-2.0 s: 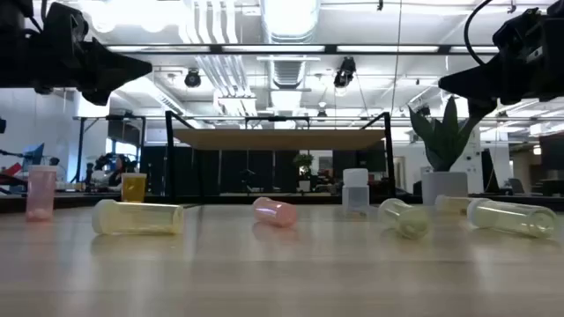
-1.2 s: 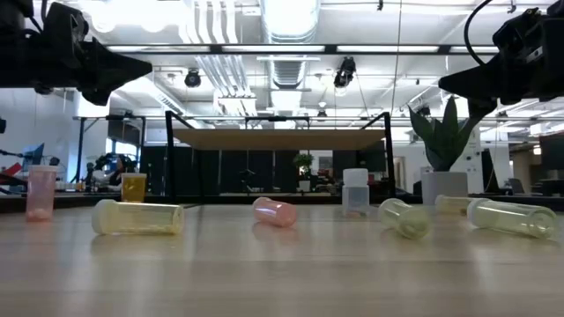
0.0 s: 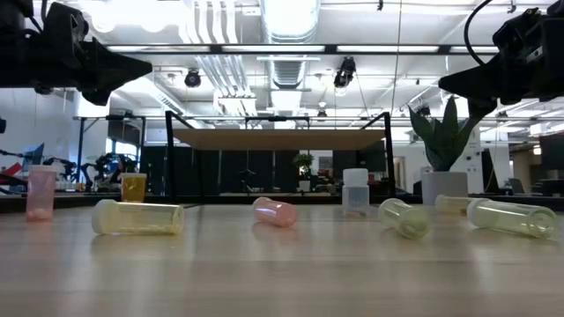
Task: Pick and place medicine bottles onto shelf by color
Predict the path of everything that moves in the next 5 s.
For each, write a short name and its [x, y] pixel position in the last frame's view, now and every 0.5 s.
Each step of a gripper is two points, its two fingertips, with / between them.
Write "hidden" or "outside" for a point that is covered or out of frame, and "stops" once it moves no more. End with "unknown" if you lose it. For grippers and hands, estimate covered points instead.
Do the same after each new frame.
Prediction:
robot's left gripper: [153, 79]/[153, 79] [153, 79]/[153, 79] [153, 79]/[153, 79] [153, 79]/[153, 79] [153, 79]/[153, 79] [152, 78]/[152, 78] [131, 86]/[131, 81] [90, 122]/[89, 110] [48, 144]/[44, 130] [52, 163]/[34, 160] [44, 178]/[23, 180]

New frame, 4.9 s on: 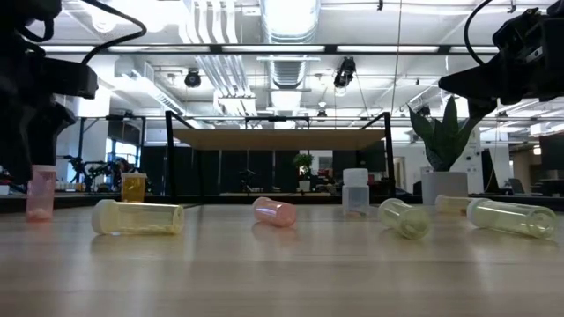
pink medicine bottle: [41, 193] [41, 193] [40, 193] [53, 181] [88, 151] [122, 122] [165, 85] [195, 75] [211, 85] [217, 110] [214, 122]
robot's left gripper: [44, 177]/[23, 178] [44, 185]/[22, 190] [43, 186]/[28, 189] [41, 185]/[30, 187] [42, 182]/[34, 183] [92, 137]/[87, 134] [170, 79]/[169, 75] [192, 67]/[193, 64] [212, 82]/[214, 80] [215, 108]/[217, 107] [211, 120]/[214, 119]

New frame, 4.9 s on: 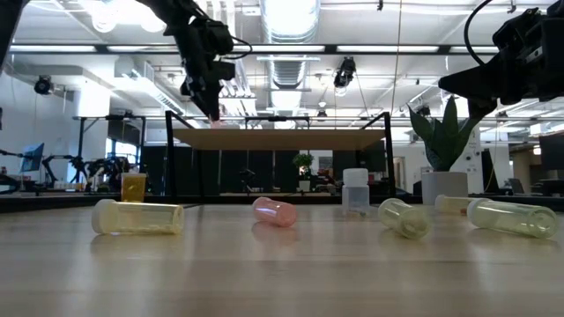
robot's left gripper: [211, 120]/[214, 119] [208, 125]/[210, 125] [207, 125]/[212, 124] [202, 115]/[207, 113] [190, 83]/[195, 79] [209, 51]/[211, 40] [227, 61]/[229, 50] [218, 31]/[216, 17] [211, 24]/[207, 9] [217, 31]/[215, 19] [219, 36]/[218, 25]
robot's right gripper: [439, 111]/[439, 111] [439, 111]/[439, 111] [439, 111]/[439, 111] [439, 111]/[439, 111] [439, 111]/[439, 111] [439, 111]/[439, 111] [439, 111]/[439, 111] [436, 93]/[436, 93] [431, 79]/[430, 81] [425, 109]/[421, 121] [408, 101]/[401, 116]

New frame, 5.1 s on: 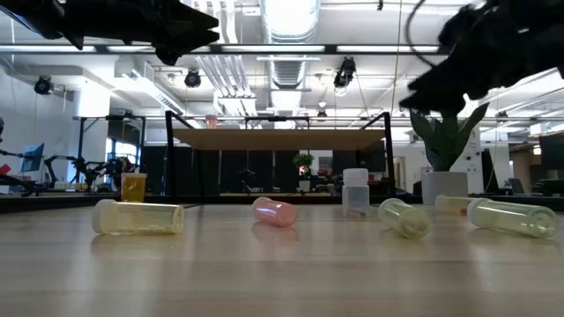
clear bottle with white cap: [355, 192] [355, 192] [355, 192] [355, 192] [351, 184] [337, 128] [328, 91] [335, 86] [339, 104] [324, 123] [331, 121]
robot's left gripper: [219, 36]/[217, 24] [219, 35]/[217, 24] [219, 21]/[218, 8] [223, 32]/[222, 20] [223, 30]/[222, 19] [223, 30]/[222, 19] [223, 25]/[222, 13] [227, 30]/[226, 19] stops
robot's right gripper: [403, 113]/[397, 125] [371, 148]/[365, 156] [356, 179]/[355, 183] [346, 200]/[349, 200] [344, 198]/[346, 198] [326, 129]/[328, 133] [321, 88]/[327, 91] [327, 81]/[334, 84] [335, 103]/[343, 106] [314, 128]/[322, 129] [326, 119]/[334, 121]

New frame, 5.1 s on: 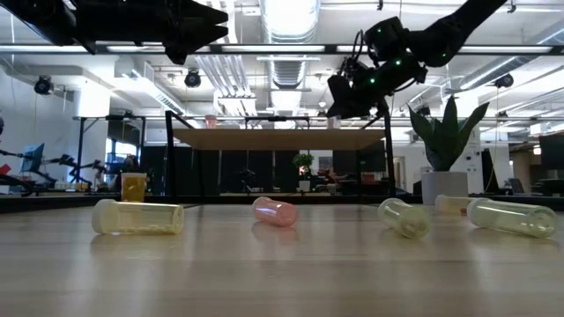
robot's right gripper: [328, 120]/[336, 121] [327, 129]/[335, 131] [325, 129]/[337, 131] [329, 108]/[342, 112] [352, 77]/[360, 86] [396, 115]/[403, 121] [417, 156]/[424, 159] [428, 169]/[436, 172] [431, 174]/[440, 175] [446, 192]/[455, 192] [442, 200]/[451, 200]

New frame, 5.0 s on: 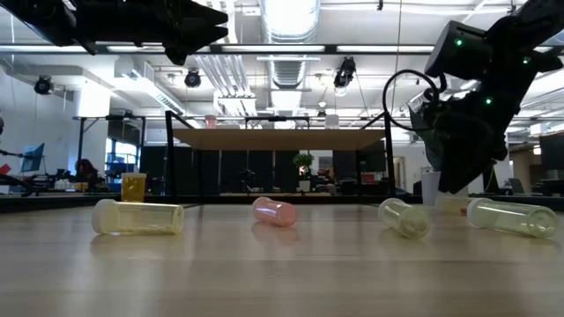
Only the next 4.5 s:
pale yellow medicine bottle: [459, 205] [459, 205] [460, 205] [460, 205] [419, 170] [374, 127] [353, 86] [338, 60] [327, 73] [326, 93]
robot's left gripper: [227, 31]/[227, 19] [227, 32]/[227, 20] [227, 32]/[227, 20] [227, 32]/[227, 20] [227, 32]/[227, 20] [227, 32]/[227, 20] [227, 31]/[227, 20] [228, 30]/[227, 18] [242, 40]/[242, 28] [238, 37]/[238, 25]
robot's right gripper: [442, 200]/[451, 200] [446, 223]/[454, 220] [451, 220]/[456, 219] [453, 220]/[456, 220] [427, 202]/[430, 203] [345, 110]/[346, 117] [327, 68]/[330, 73] [328, 60]/[331, 64] [316, 85]/[320, 88] [325, 91]/[330, 93]

